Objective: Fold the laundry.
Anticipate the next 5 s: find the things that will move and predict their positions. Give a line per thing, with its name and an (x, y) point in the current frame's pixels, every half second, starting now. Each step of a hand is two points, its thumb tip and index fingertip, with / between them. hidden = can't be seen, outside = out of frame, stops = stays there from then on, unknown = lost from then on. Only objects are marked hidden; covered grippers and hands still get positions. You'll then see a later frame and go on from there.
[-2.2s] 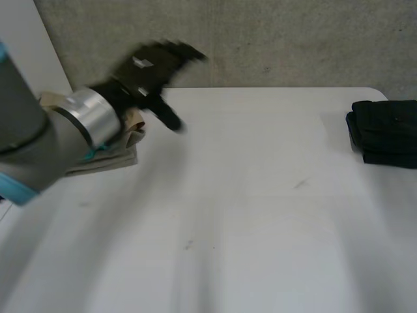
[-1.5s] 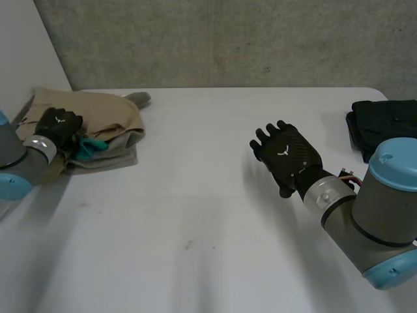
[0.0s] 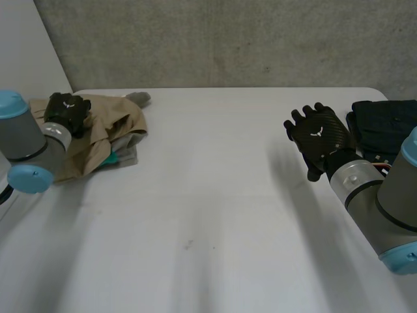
tan shorts: (88, 134) (183, 177) (259, 212) (259, 211) (233, 177) (218, 152) (256, 190) (266, 200) (277, 212) (280, 212) (272, 205)
green towel: (73, 145) (69, 140) (65, 137) stops
left robot hand: (81, 134)/(88, 106) (147, 145)/(160, 95) (202, 160)/(221, 98) (217, 196)/(234, 152) (206, 160)/(221, 120) (224, 129)/(250, 77) (270, 159)/(318, 83) (240, 169)/(279, 98) (220, 213)/(247, 162) (251, 197)/(269, 153) (197, 153)/(210, 117)
right robot hand: (313, 178)/(287, 124) (324, 170)/(300, 113) (333, 168)/(311, 110) (334, 195)/(308, 139) (335, 210)/(307, 155) (345, 203)/(320, 147) (361, 187)/(339, 129) (344, 217)/(314, 157) (321, 260)/(283, 196) (348, 248)/(316, 185) (349, 233)/(319, 172)

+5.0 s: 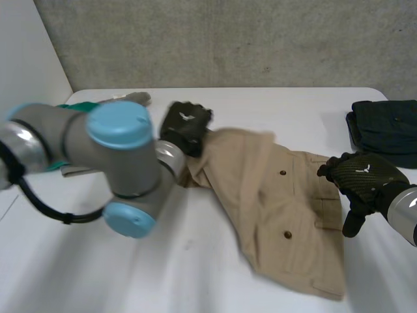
tan shorts: (272, 205) (251, 200) (229, 194) (212, 190) (212, 190) (212, 190) (209, 176) (199, 126) (192, 148) (205, 179) (206, 175)
left robot hand: (197, 153)/(210, 117) (174, 176)/(191, 136) (150, 198)/(173, 154) (130, 222)/(157, 175) (125, 249)/(150, 205) (128, 264)/(151, 221) (119, 220)/(137, 184) (79, 66)/(93, 29) (103, 25)/(116, 4) (152, 93)/(164, 31) (139, 179)/(154, 126)
right robot hand: (349, 233)/(319, 172) (326, 239)/(298, 184) (303, 244)/(276, 196) (288, 243)/(264, 201) (305, 225)/(284, 186) (304, 227)/(284, 188) (311, 203)/(290, 163) (334, 99)/(313, 51) (323, 82)/(303, 33) (305, 119)/(291, 65) (307, 173)/(287, 126)

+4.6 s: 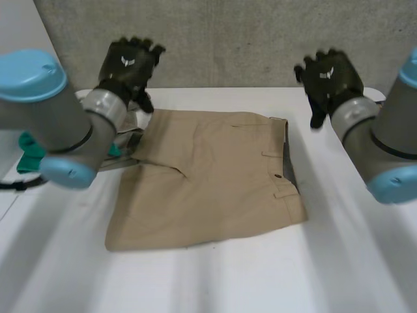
tan shorts: (205, 179) (206, 174) (208, 169) (214, 187) (224, 208) (230, 182) (238, 168) (250, 171) (243, 181) (230, 189) (231, 189)
left robot hand: (149, 110)/(163, 49) (137, 196)/(151, 146) (130, 236)/(145, 198) (124, 253)/(146, 218) (124, 271)/(156, 228) (152, 190)/(176, 144) (167, 146)/(185, 97) (161, 159)/(179, 103) (159, 158)/(176, 97) (184, 183)/(196, 126) (200, 203)/(217, 149)
right robot hand: (315, 126)/(298, 70) (304, 185)/(284, 140) (298, 214)/(277, 179) (312, 230)/(287, 198) (331, 249)/(302, 212) (322, 195)/(302, 152) (308, 165)/(290, 120) (287, 168)/(261, 133) (254, 179)/(219, 137) (247, 197)/(221, 150) (277, 189)/(258, 141)

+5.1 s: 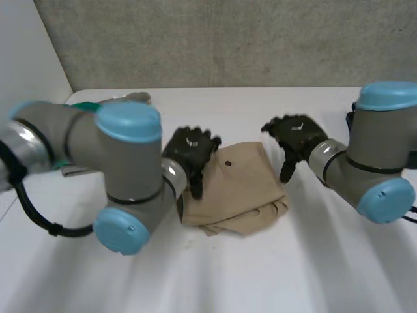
tan shorts: (231, 189) (231, 189) (220, 179) (325, 75) (382, 109) (390, 123) stops
green towel: (65, 137) (65, 137) (65, 137) (65, 137) (65, 137) (65, 137) (65, 137) (68, 131) (121, 107) (125, 142) (74, 142)
gray towel: (108, 135) (108, 135) (108, 135) (108, 135) (108, 135) (108, 135) (108, 135) (109, 132) (136, 115) (163, 134) (130, 135)
left robot hand: (197, 196)/(218, 140) (202, 155)/(238, 87) (206, 158)/(245, 91) (212, 157)/(254, 87) (217, 163)/(261, 93) (220, 165)/(263, 95) (114, 129)/(132, 72) (87, 148)/(92, 111) (123, 89)/(130, 52) (131, 107)/(141, 67) (97, 135)/(110, 84)
right robot hand: (284, 179)/(263, 129) (255, 228)/(230, 173) (249, 191)/(229, 155) (358, 85)/(346, 49) outside outside (298, 123)/(274, 59) (290, 163)/(263, 106) (297, 167)/(271, 111) (298, 165)/(273, 109) (297, 171)/(270, 116)

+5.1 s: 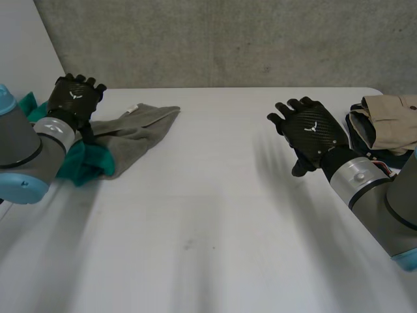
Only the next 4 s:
green towel: (64, 142) (62, 141) (60, 140) (55, 138) (96, 155) (96, 155) (96, 155) (85, 143) (68, 125)
gray towel: (124, 136) (123, 136) (123, 136) (117, 121) (93, 91) (226, 147) (275, 209) (277, 214) (277, 214)
left robot hand: (90, 140)/(104, 87) (104, 145)/(114, 107) (118, 150)/(125, 126) (102, 104)/(111, 72) outside (234, 85)/(251, 0) (185, 146)/(203, 87) (96, 148)/(108, 114) (44, 104)/(47, 75)
right robot hand: (296, 172)/(270, 117) (296, 178)/(269, 125) (296, 185)/(268, 132) (296, 185)/(268, 132) (297, 183)/(270, 131) (317, 170)/(291, 118) (322, 168)/(302, 114) (320, 173)/(298, 119) (320, 173)/(298, 119)

